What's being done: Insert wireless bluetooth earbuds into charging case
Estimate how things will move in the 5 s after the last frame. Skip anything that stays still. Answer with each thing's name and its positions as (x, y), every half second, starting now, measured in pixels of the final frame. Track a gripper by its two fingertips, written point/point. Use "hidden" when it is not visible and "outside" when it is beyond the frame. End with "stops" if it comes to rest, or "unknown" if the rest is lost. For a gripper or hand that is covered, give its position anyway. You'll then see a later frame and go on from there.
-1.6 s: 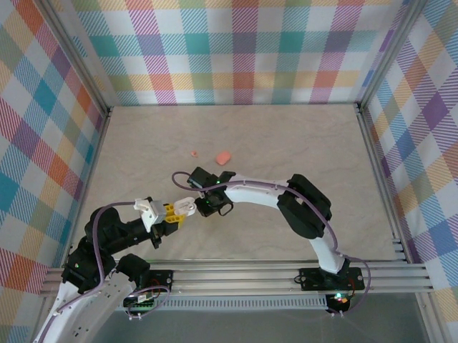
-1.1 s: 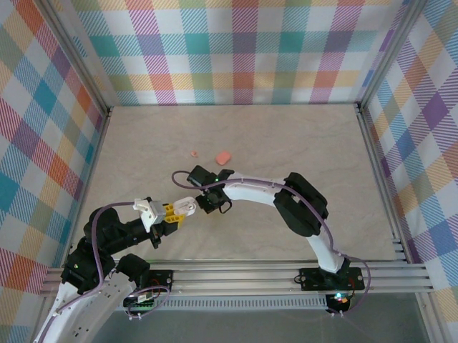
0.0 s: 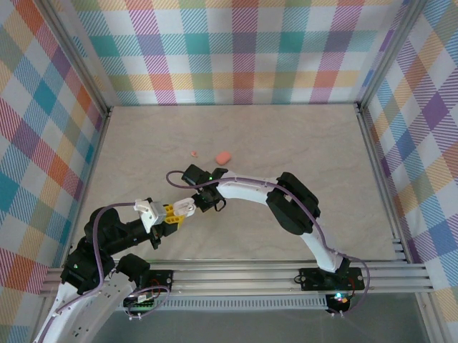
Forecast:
white charging case: (184, 207) (191, 201) (197, 194) (204, 188) (211, 184) (212, 187) (212, 186) (211, 185) stops
white earbud: hidden hidden hidden (233, 189) (219, 186) (206, 185) (205, 184) hidden (205, 185) stops
robot's left gripper: (179, 212)/(181, 215) (179, 211)/(181, 215) (190, 204)/(191, 207) (200, 190)/(202, 193) (208, 188)/(209, 191) (210, 189)/(211, 193) (209, 187)/(210, 191) stops
robot's right gripper: (204, 201)/(207, 199) (211, 202)/(212, 201) (229, 192)/(230, 192) (240, 191)/(240, 191) (222, 188)/(223, 188) (209, 186)/(210, 186) (208, 185)/(208, 185) (205, 186)/(206, 186) (210, 183)/(210, 183) (213, 180)/(215, 180) (213, 180)/(215, 180)

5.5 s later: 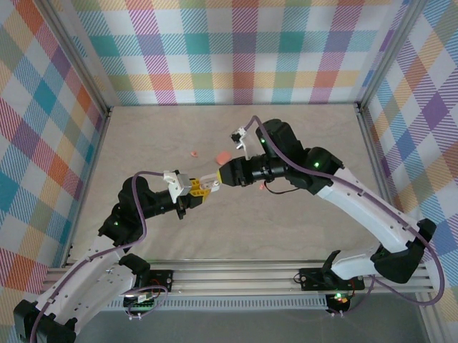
white charging case: (210, 183) (208, 187) (208, 186) (209, 186) (210, 185) (213, 182) (218, 178) (221, 174) (221, 169) (221, 167) (237, 155)
robot's left gripper: (206, 186)/(208, 190) (204, 191)/(205, 194) (204, 192)/(205, 195) (206, 189)/(208, 192) (207, 188)/(208, 192) (210, 190)/(211, 193) (212, 186)/(214, 189) (217, 174)/(219, 177) (218, 172)/(219, 174) (214, 165)/(219, 175) (195, 161)/(212, 177)
robot's right gripper: (219, 172)/(225, 169) (221, 167)/(230, 165) (211, 173)/(217, 172) (210, 178)/(216, 177) (212, 175)/(218, 174) (213, 171)/(219, 169) (224, 172)/(232, 169) (228, 175)/(232, 169) (222, 175)/(224, 172) (223, 171)/(224, 170) (233, 163)/(235, 162)

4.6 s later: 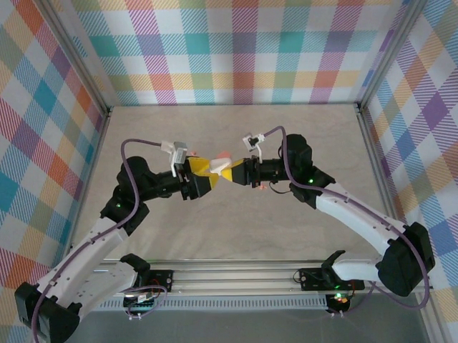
white charging case: (220, 166) (241, 152) (252, 156) (257, 156) (258, 156) (258, 156) (258, 156) (258, 156) (258, 156) hidden hidden
pink charging case: (223, 158) (223, 158) (223, 158) (223, 158) (223, 158) (223, 158) (223, 158) (223, 158) (223, 158) (225, 167) hidden
robot's left gripper: (211, 164)/(218, 176) (189, 162)/(209, 176) (169, 170)/(195, 178) (170, 174)/(196, 179) (175, 174)/(199, 179) (173, 175)/(197, 179) (159, 180)/(186, 183) (158, 185)/(185, 187) (162, 187)/(187, 189) (173, 190)/(195, 194) (184, 189)/(202, 195)
robot's right gripper: (223, 170)/(224, 169) (241, 156)/(243, 155) (255, 157)/(257, 158) (257, 158)/(259, 159) (258, 156)/(263, 159) (262, 152)/(274, 156) (220, 152)/(235, 148) (219, 160)/(236, 150) (217, 163)/(229, 154) (216, 166)/(226, 161) (220, 175)/(231, 174)

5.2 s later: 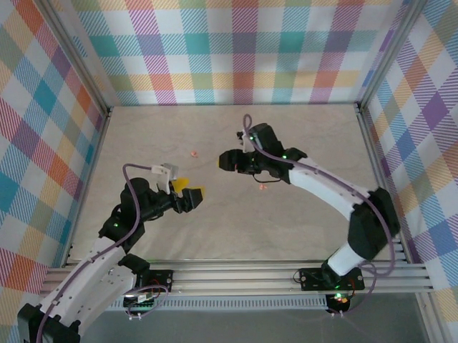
pink charging case: hidden (230, 152) (231, 151) hidden (232, 141) (230, 141) (232, 145) (233, 148) (236, 151) (238, 156) (236, 162)
robot's left gripper: (188, 181)/(204, 189) (220, 154)/(232, 167) (228, 150)/(236, 158) (236, 147)/(240, 152) (236, 148)/(239, 151) (233, 148)/(236, 150) (236, 153)/(238, 155) (237, 157)/(239, 159) (234, 156)/(241, 164) (222, 159)/(232, 172) (228, 160)/(236, 172)
robot's right gripper: (220, 162)/(231, 163) (221, 148)/(231, 152) (227, 145)/(236, 150) (227, 140)/(236, 146) (226, 140)/(237, 148) (233, 138)/(247, 147) (227, 135)/(239, 146) (228, 140)/(237, 147) (229, 143)/(237, 148) (234, 148)/(244, 146) (232, 156)/(242, 149)

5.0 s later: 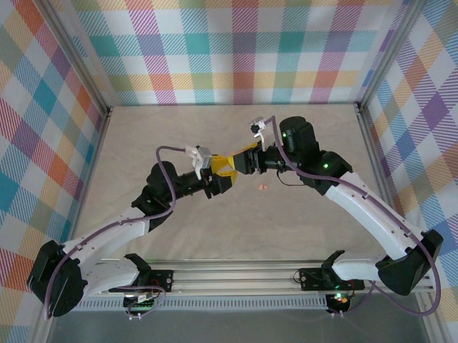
pink charging case: (235, 162) (235, 161) hidden hidden hidden (221, 146) (224, 145) (225, 142) (227, 142) (229, 144) (234, 149)
robot's left gripper: (229, 161)/(237, 172) (237, 160)/(242, 169) (239, 158)/(241, 161) (237, 154)/(241, 160) (237, 154)/(240, 156) (223, 148)/(225, 150) (224, 145)/(226, 146) (227, 142)/(228, 143) (229, 142)/(230, 142) (230, 143)/(232, 144) (213, 145)/(221, 154)
robot's right gripper: (232, 156)/(242, 150) (231, 155)/(242, 149) (231, 150)/(242, 147) (230, 149)/(240, 147) (229, 148)/(240, 148) (246, 140)/(252, 141) (239, 142)/(243, 145) (235, 141)/(238, 144) (233, 139)/(234, 141) (236, 141)/(237, 142) (241, 144)/(242, 143)

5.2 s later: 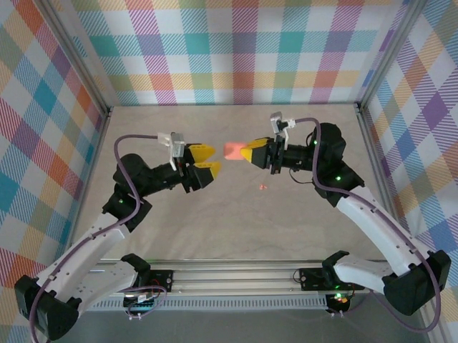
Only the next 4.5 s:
pink charging case: (235, 151) (235, 160) (235, 160) (235, 161) (233, 166) (232, 171) (228, 174) (220, 182) (216, 185) (216, 187)
robot's left gripper: (213, 150)/(219, 163) (226, 155)/(229, 168) (233, 159)/(234, 170) (233, 160)/(234, 168) (234, 163)/(234, 167) (230, 175)/(231, 179) (225, 176)/(226, 180) (217, 185)/(219, 188) (214, 189)/(216, 192) (213, 191)/(215, 194)
robot's right gripper: (243, 148)/(244, 146) (243, 157)/(244, 154) (243, 156)/(244, 153) (243, 157)/(243, 154) (242, 158)/(245, 150) (240, 155)/(245, 148) (243, 151)/(251, 146) (256, 161)/(264, 160) (255, 185)/(264, 183) (254, 182)/(265, 181)

